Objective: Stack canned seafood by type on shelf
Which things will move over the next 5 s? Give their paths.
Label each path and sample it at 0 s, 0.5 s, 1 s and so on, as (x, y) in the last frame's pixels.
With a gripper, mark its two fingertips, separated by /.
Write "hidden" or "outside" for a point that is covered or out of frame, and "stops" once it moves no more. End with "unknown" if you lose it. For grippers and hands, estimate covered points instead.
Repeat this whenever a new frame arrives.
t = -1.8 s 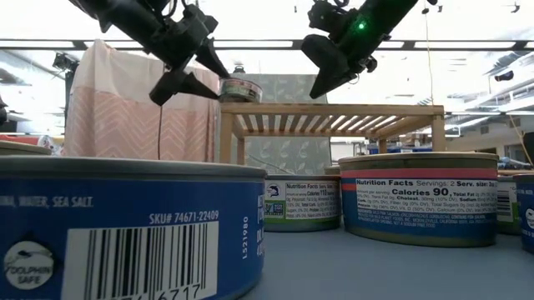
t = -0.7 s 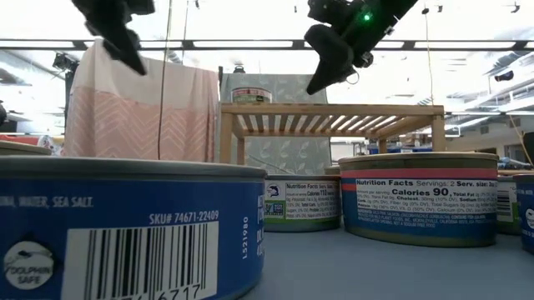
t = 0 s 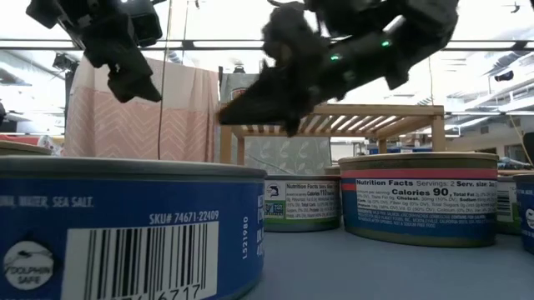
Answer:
robot's left gripper: (159, 98)/(150, 74) (157, 99)/(146, 76) (166, 98)/(156, 79) (171, 130)/(167, 109) (170, 137)/(169, 115) (168, 150)/(172, 128) (175, 161)/(181, 138) (160, 193)/(178, 168) (174, 183)/(191, 154) (180, 192)/(197, 162) (180, 201)/(199, 171)
robot's right gripper: (215, 119)/(215, 119) (181, 174)/(181, 174) (213, 146)/(213, 146) (228, 159)/(228, 159) (242, 175)/(242, 175) (243, 184)/(243, 184) (249, 191)/(249, 191) stops

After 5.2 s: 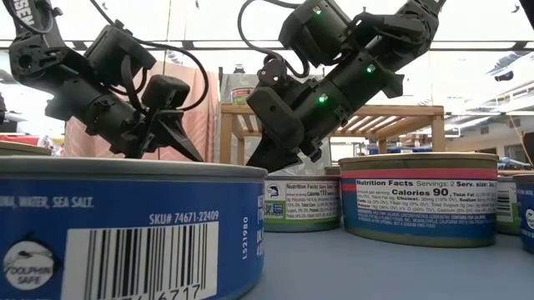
robot's left gripper: (178, 202)/(197, 172) (184, 197)/(200, 173) (191, 183)/(197, 174) (206, 165)/(207, 164) (208, 166)/(208, 165) (210, 164)/(215, 154) (210, 164)/(217, 146) (208, 168)/(216, 149) (207, 170)/(218, 143) (207, 174)/(223, 135) (223, 160)/(238, 122)
robot's right gripper: (250, 191)/(250, 191) (249, 191)/(249, 191) (246, 183)/(246, 183) (262, 166)/(262, 166) (279, 178)/(279, 178) (261, 166)/(261, 166) (275, 170)/(275, 170) (292, 190)/(292, 190) (296, 195)/(296, 195) (294, 196)/(294, 196) (287, 186)/(287, 186)

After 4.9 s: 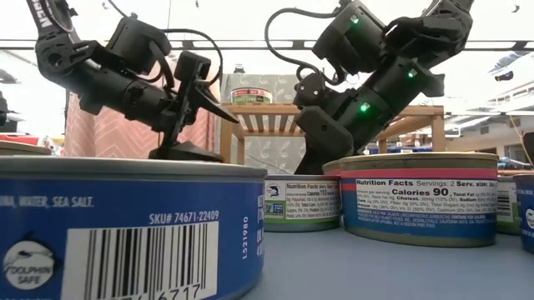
green and white tuna can: hidden hidden hidden hidden hidden hidden hidden hidden (215, 177) (219, 167) (224, 108)
robot's left gripper: (225, 158)/(239, 121) (218, 143)/(227, 101) (182, 147)/(194, 109) (179, 168)/(201, 138) (180, 166)/(202, 138) (181, 166)/(204, 137) (183, 173)/(206, 141) (184, 194)/(210, 162) (205, 195)/(227, 164) (213, 173)/(224, 155) (227, 109)/(232, 91)
robot's right gripper: (291, 192)/(291, 192) (265, 164)/(265, 164) (259, 159)/(259, 159) (253, 170)/(253, 170) (243, 158)/(243, 158) (251, 169)/(251, 169) (245, 182)/(245, 182) (248, 187)/(248, 187) (250, 189)/(250, 189) (250, 175)/(250, 175) (263, 102)/(263, 102)

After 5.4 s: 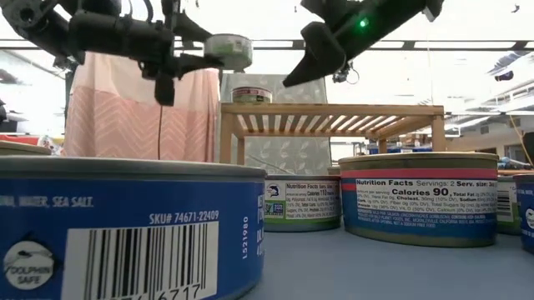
green and white tuna can: (228, 52) (233, 71) (240, 70) (243, 72) (246, 74) stops
robot's left gripper: (224, 63)/(225, 46) (229, 71)/(232, 57) (234, 71)/(238, 58) (238, 84)/(244, 71) (240, 82)/(247, 58) (240, 83)/(248, 59) (239, 84)/(247, 60) (239, 84)/(248, 60) stops
robot's right gripper: (285, 85)/(285, 85) (285, 86)/(285, 86) (285, 86)/(285, 86) (285, 85)/(285, 85) (284, 85)/(284, 85) (264, 41)/(264, 41) (261, 37)/(261, 37) (260, 42)/(260, 42) (258, 44)/(258, 44) (255, 65)/(255, 65) (260, 70)/(260, 70)

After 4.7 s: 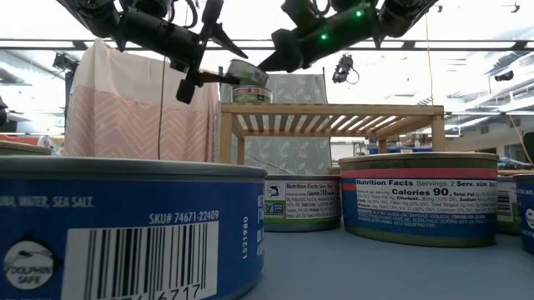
robot's left gripper: (240, 82)/(248, 58) (242, 79)/(250, 54) (240, 80)/(249, 55) (235, 77)/(248, 55) (232, 85)/(245, 63) (230, 87)/(244, 68) (234, 83)/(248, 63) (237, 78)/(249, 58) (238, 77)/(250, 56) (238, 78)/(252, 49) (234, 79)/(247, 50)

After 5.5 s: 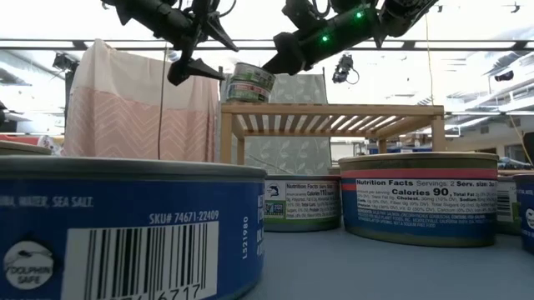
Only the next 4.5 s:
red and green tuna can: (248, 93) (246, 95) (246, 96) (246, 96) (247, 96) (248, 97) (251, 100) (252, 102) stops
green and white tuna can: (253, 76) (247, 78) (246, 78) (246, 78) (247, 78) (248, 81) (251, 86) (252, 88) stops
robot's left gripper: (224, 79)/(238, 52) (216, 77)/(230, 53) (206, 73)/(220, 51) (196, 50)/(209, 28) (194, 52)/(207, 31) (194, 53)/(207, 32) (193, 54)/(207, 34) (191, 56)/(205, 37) (189, 58)/(204, 40) (189, 58)/(203, 41)
robot's right gripper: (261, 73)/(261, 73) (259, 69)/(259, 69) (241, 23)/(241, 23) (227, 67)/(227, 67) (234, 80)/(234, 80) (242, 89)/(242, 89) (247, 94)/(247, 94) (244, 70)/(244, 70) (256, 94)/(256, 94) (261, 97)/(261, 97)

